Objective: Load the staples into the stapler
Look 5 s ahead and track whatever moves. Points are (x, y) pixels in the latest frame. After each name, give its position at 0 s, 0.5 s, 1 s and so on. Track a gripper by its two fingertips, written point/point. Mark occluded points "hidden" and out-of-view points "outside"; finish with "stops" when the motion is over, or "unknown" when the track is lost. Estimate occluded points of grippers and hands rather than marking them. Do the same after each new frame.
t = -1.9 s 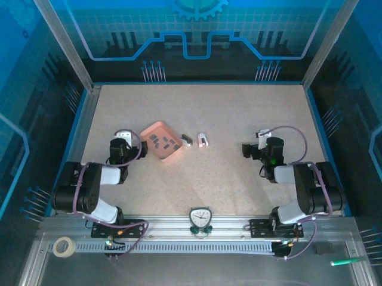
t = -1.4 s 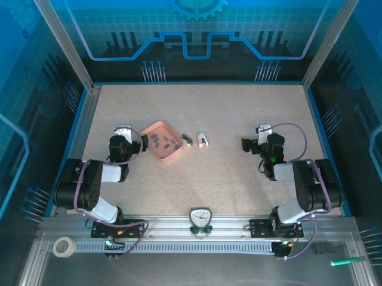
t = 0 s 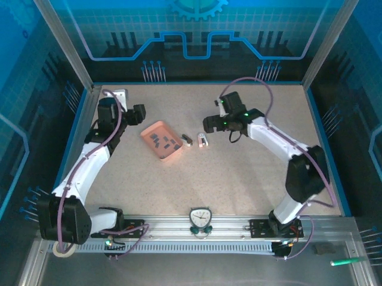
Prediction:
pink stapler: (203, 140) (203, 140) (203, 140) (205, 139) (207, 136) (204, 132) (204, 131) (205, 135) (205, 141) stops
robot's left gripper: (124, 108)/(141, 107) (146, 126)/(161, 126) (150, 127)/(165, 127) (153, 127)/(168, 127) (171, 126)/(181, 124) (191, 132)/(199, 130) (199, 132)/(204, 130) (201, 132)/(204, 132) (205, 137)/(206, 141) (205, 141)/(205, 146) (206, 136)/(205, 145)
robot's right gripper: (208, 125)/(228, 121) (198, 141)/(212, 138) (199, 142)/(208, 140) (201, 143)/(208, 142) (204, 139)/(210, 137) (201, 138)/(206, 133) (201, 138)/(206, 133) (200, 141)/(208, 132) (210, 150)/(213, 139) (209, 149)/(210, 141) (209, 147)/(209, 142)

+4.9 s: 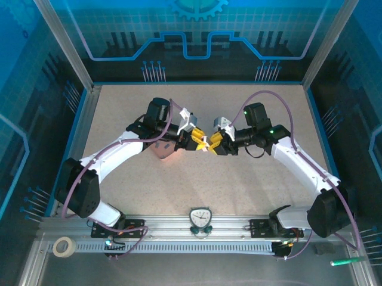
pink stapler: (205, 144) (208, 135) (208, 134) (208, 134) (207, 133) (207, 136) (207, 136) (207, 134) (207, 131) (201, 131) (194, 143)
robot's left gripper: (206, 140)/(205, 145) (198, 132)/(203, 143) (200, 136)/(206, 147) (199, 133)/(206, 143) (192, 129)/(199, 138) (197, 128)/(200, 134) (195, 136)/(197, 142) (197, 136)/(201, 147) (200, 135)/(202, 140) (195, 132)/(197, 133) (187, 151)/(189, 152)
robot's right gripper: (209, 148)/(210, 143) (211, 139)/(213, 136) (211, 136)/(213, 137) (210, 137)/(212, 137) (212, 138)/(213, 139) (212, 143)/(213, 143) (211, 140)/(212, 141) (210, 137)/(210, 138) (211, 135)/(211, 136) (212, 134)/(216, 135) (203, 150)/(210, 145)

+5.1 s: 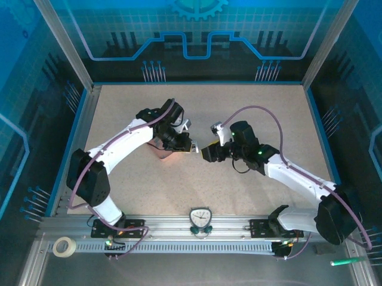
pink stapler: (193, 147) (193, 146) (196, 145) (198, 145) (200, 145) (202, 145) (201, 145) (201, 145) (203, 145) (209, 146) (216, 145)
robot's left gripper: (187, 151)/(189, 151) (188, 153)/(190, 152) (189, 152)/(190, 152) (190, 153)/(192, 153) (192, 153)/(194, 153) (193, 152)/(195, 152) (194, 153)/(196, 153) (195, 152)/(196, 152) (195, 152)/(197, 151) (180, 138)/(190, 137) (174, 137)/(183, 136)
robot's right gripper: (201, 151)/(209, 146) (195, 151)/(201, 147) (206, 142)/(212, 141) (210, 144)/(216, 142) (207, 152)/(209, 139) (204, 154)/(203, 143) (201, 152)/(200, 140) (199, 151)/(197, 139) (199, 149)/(198, 144) (205, 147)/(207, 142) (211, 139)/(216, 139)

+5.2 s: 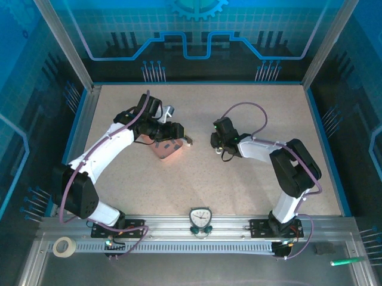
dark olive stapler: (187, 140) (187, 140) (187, 140) (187, 140) (187, 140) (187, 140) (188, 141) (192, 141) (196, 137) stops
robot's left gripper: (174, 137)/(183, 135) (174, 136)/(184, 134) (174, 136)/(184, 134) (173, 141)/(183, 138) (156, 135)/(166, 131) (153, 134)/(162, 130) (153, 134)/(162, 130) (157, 131)/(166, 127) (181, 130)/(187, 130) (189, 135)/(194, 137) (190, 135)/(195, 137)
robot's right gripper: (215, 139)/(219, 139) (219, 141)/(224, 141) (218, 145)/(227, 145) (209, 130)/(219, 130) (187, 140)/(197, 135) (184, 143)/(193, 137) (183, 142)/(189, 137) (189, 144)/(194, 140) (195, 144)/(197, 138) (195, 139)/(197, 133) (194, 137)/(197, 130)

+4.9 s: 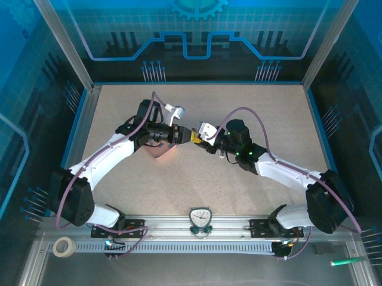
dark olive stapler: (197, 135) (198, 134) (198, 135) (196, 144) (195, 148) stops
robot's left gripper: (190, 135)/(194, 137) (193, 135)/(195, 136) (193, 134)/(193, 135) (191, 145)/(191, 146) (191, 147)/(191, 148) (190, 145)/(191, 153) (191, 145)/(192, 151) (191, 146)/(191, 149) (189, 146)/(190, 149) (187, 144)/(188, 148) (187, 143)/(187, 147)
robot's right gripper: (194, 137)/(197, 130) (194, 137)/(197, 130) (199, 142)/(205, 129) (200, 146)/(202, 134) (198, 148)/(198, 141) (198, 147)/(198, 144) (197, 146)/(197, 143) (197, 148)/(199, 136) (193, 146)/(199, 139) (201, 146)/(207, 143) (205, 150)/(212, 145)

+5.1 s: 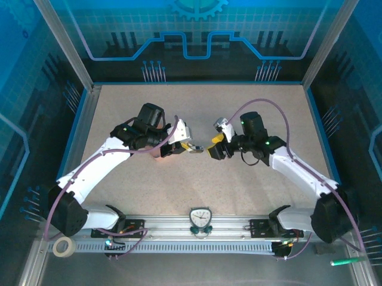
dark olive stapler: (195, 149) (196, 150) (197, 146) (200, 143) (215, 146) (232, 143) (235, 146) (238, 148) stops
pink tray of staples: (157, 141) (157, 141) (157, 141) (157, 141) (157, 141) (157, 141) (157, 141) (157, 141) (157, 141) (157, 141) (171, 146)
robot's left gripper: (187, 143)/(188, 147) (189, 145)/(190, 149) (190, 145)/(190, 149) (179, 127)/(189, 142) (167, 129)/(182, 133) (167, 136)/(182, 137) (169, 136)/(183, 137) (169, 136)/(184, 136) (164, 136)/(179, 134) (174, 142)/(186, 141) (190, 152)/(200, 151)
robot's right gripper: (207, 150)/(212, 142) (198, 155)/(199, 142) (192, 153)/(192, 147) (197, 143)/(200, 140) (209, 143)/(213, 143) (234, 139)/(238, 140) (236, 143)/(240, 143) (234, 146)/(242, 146) (233, 137)/(243, 137) (227, 138)/(236, 138) (229, 135)/(237, 136)

